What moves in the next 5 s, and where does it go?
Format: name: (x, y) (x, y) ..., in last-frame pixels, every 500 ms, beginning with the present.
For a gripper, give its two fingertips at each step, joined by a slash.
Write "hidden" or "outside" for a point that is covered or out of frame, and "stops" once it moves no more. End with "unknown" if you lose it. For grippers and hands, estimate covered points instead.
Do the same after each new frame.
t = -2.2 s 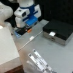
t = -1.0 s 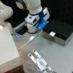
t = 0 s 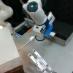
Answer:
gripper: (46, 35)/(51, 27) (49, 36)/(54, 28) (51, 37)/(55, 29) (52, 38)/(56, 30) (53, 37)/(56, 29) (52, 36)/(56, 28) (51, 37)/(55, 28) (52, 37)/(56, 29) stops

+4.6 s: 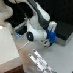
black jewelry box lid: (59, 28) (59, 28) (59, 28) (59, 28) (60, 26) (61, 22) (62, 20) (63, 17) (63, 15) (64, 14) (64, 14)
gripper: (53, 37)/(56, 29) (53, 36)/(56, 29) (54, 33)/(55, 31) (55, 32)/(55, 32) (56, 30)/(56, 29) (58, 23)/(58, 22) (61, 16)/(61, 15) (64, 11)/(64, 10) (66, 7)/(67, 6) (68, 6)/(68, 5) (69, 11)/(71, 7)

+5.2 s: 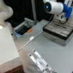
gripper: (69, 13)/(72, 6) (68, 14)/(71, 5) (65, 15)/(69, 6) (58, 17)/(62, 8) (50, 21)/(54, 12) (43, 23)/(47, 16) (38, 23)/(43, 17) (34, 23)/(40, 18) (31, 24)/(37, 19) (29, 25)/(35, 21) (27, 27)/(33, 22)

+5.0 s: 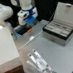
gripper: (27, 27)/(33, 22) (25, 28)/(31, 23) (26, 28)/(32, 24) (30, 29)/(32, 28) (31, 30)/(31, 30) (32, 32)/(32, 32) (32, 33)/(32, 33) (33, 35)/(33, 35) (33, 36)/(33, 36) (34, 37)/(34, 37) (34, 37)/(34, 37)

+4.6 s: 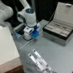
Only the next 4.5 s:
gripper: (34, 37)/(34, 37) (34, 37)/(34, 37) (33, 34)/(33, 34) (32, 31)/(32, 31) (31, 29)/(31, 29) (29, 30)/(32, 28) (27, 30)/(32, 26) (27, 29)/(33, 24) (28, 25)/(35, 20) (32, 27)/(38, 22)

